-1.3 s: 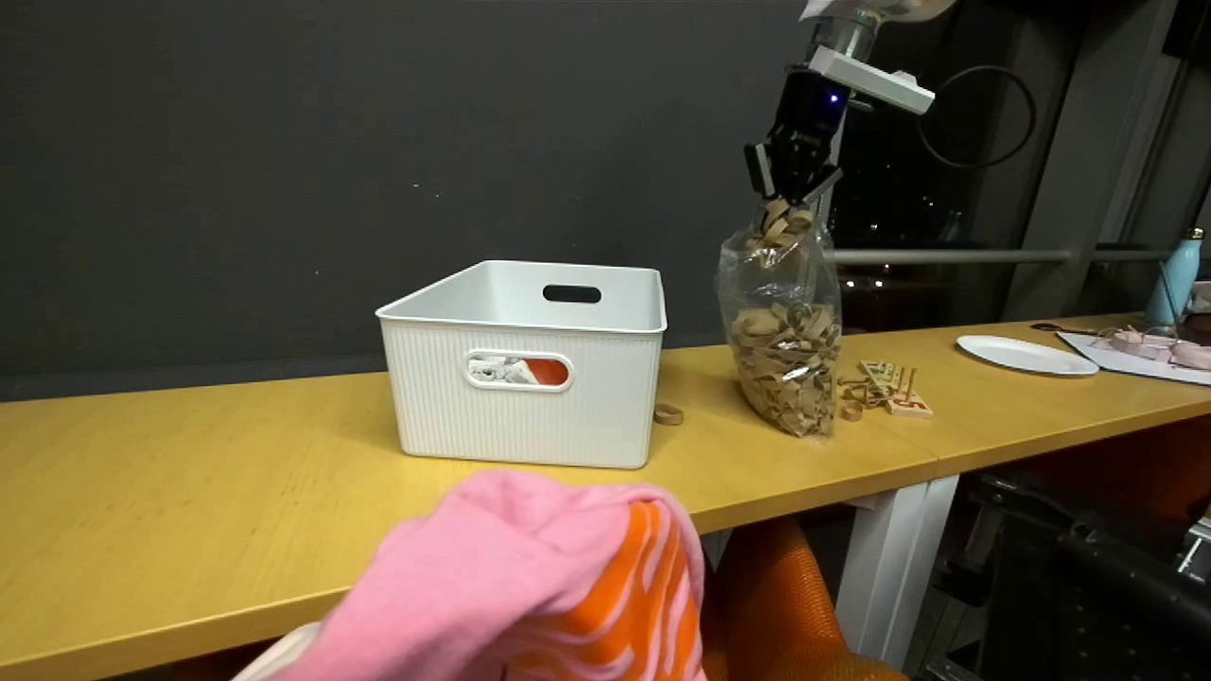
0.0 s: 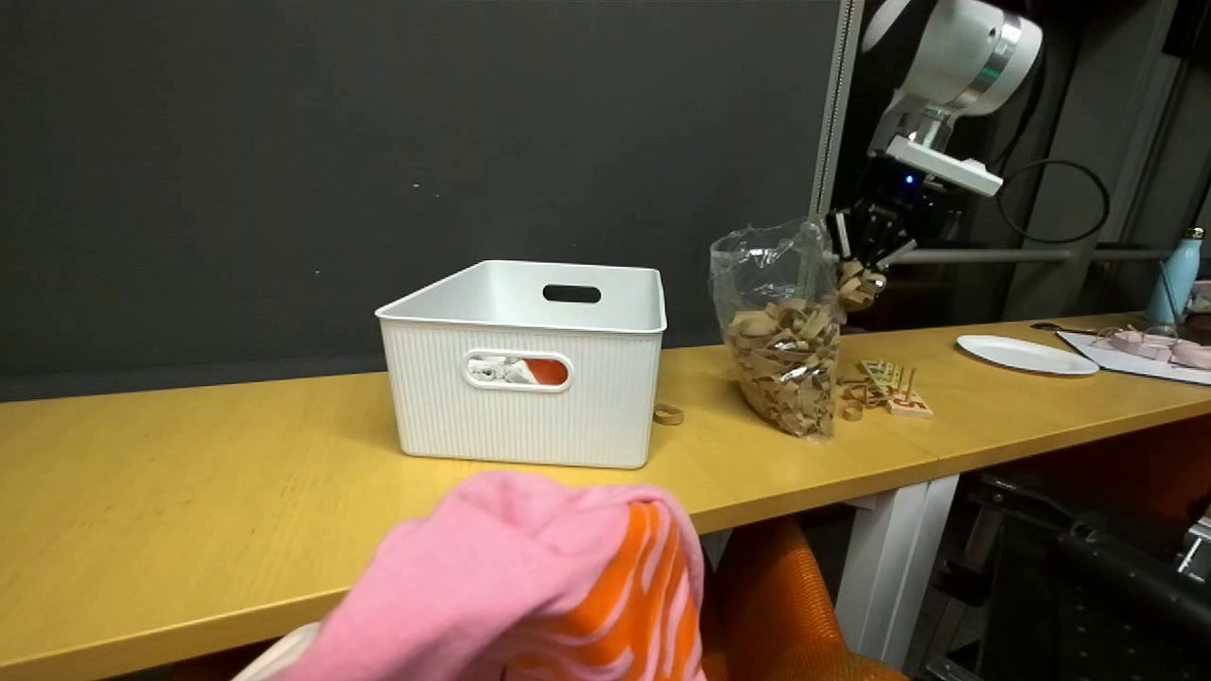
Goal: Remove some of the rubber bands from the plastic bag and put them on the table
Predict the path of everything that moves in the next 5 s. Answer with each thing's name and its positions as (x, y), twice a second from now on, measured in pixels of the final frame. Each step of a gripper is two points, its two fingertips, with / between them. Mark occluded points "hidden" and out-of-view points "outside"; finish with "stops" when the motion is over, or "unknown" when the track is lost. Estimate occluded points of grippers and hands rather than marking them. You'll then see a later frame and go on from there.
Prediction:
clump of tan rubber bands: (855, 286) (859, 332) (861, 382) stops
clear plastic bag of rubber bands: (778, 327) (778, 327) (778, 327) (778, 327) (778, 327) (778, 327) (776, 330) (774, 332) (762, 334) (736, 329) (725, 316)
gripper: (850, 293)/(844, 291) (854, 341)/(844, 338) (862, 337)/(822, 326) (861, 288)/(804, 276) (856, 238)/(797, 226) (849, 232)/(786, 225) (838, 249)/(776, 245) (806, 273)/(773, 271) (774, 266)/(774, 266) (758, 248)/(757, 248) (741, 232)/(740, 232)

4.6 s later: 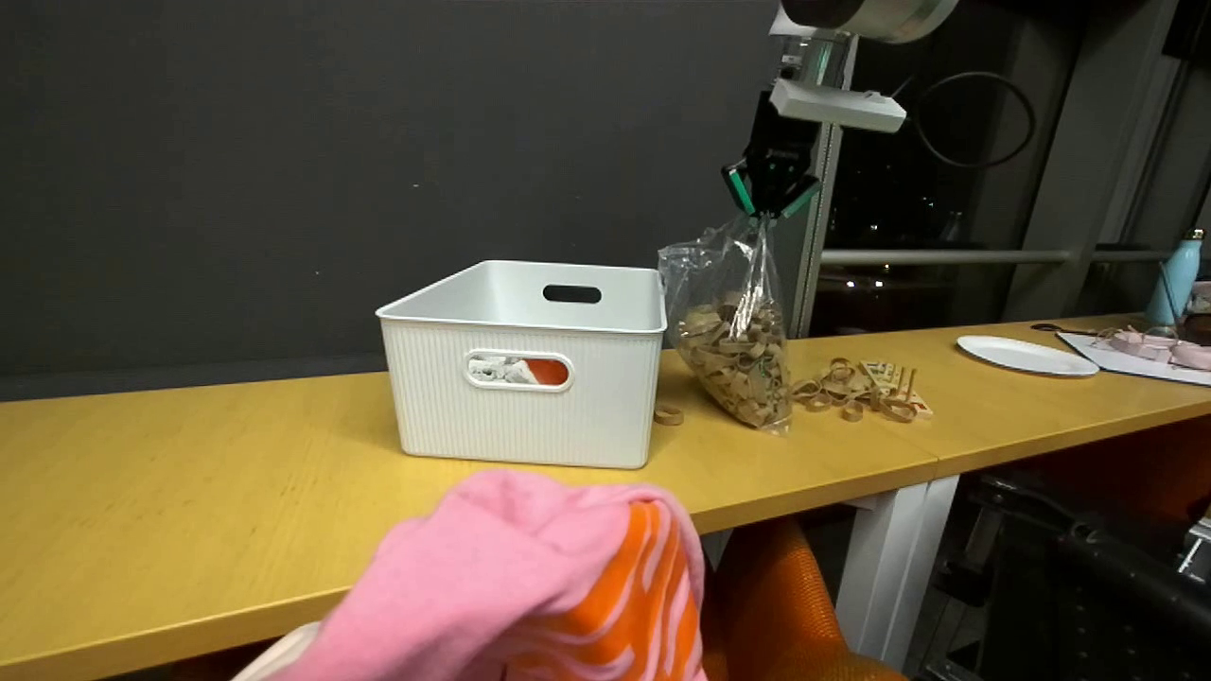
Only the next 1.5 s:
gripper: (755, 245)/(754, 245) (738, 230)/(737, 230) (719, 247)/(719, 247) (718, 248)/(702, 248)

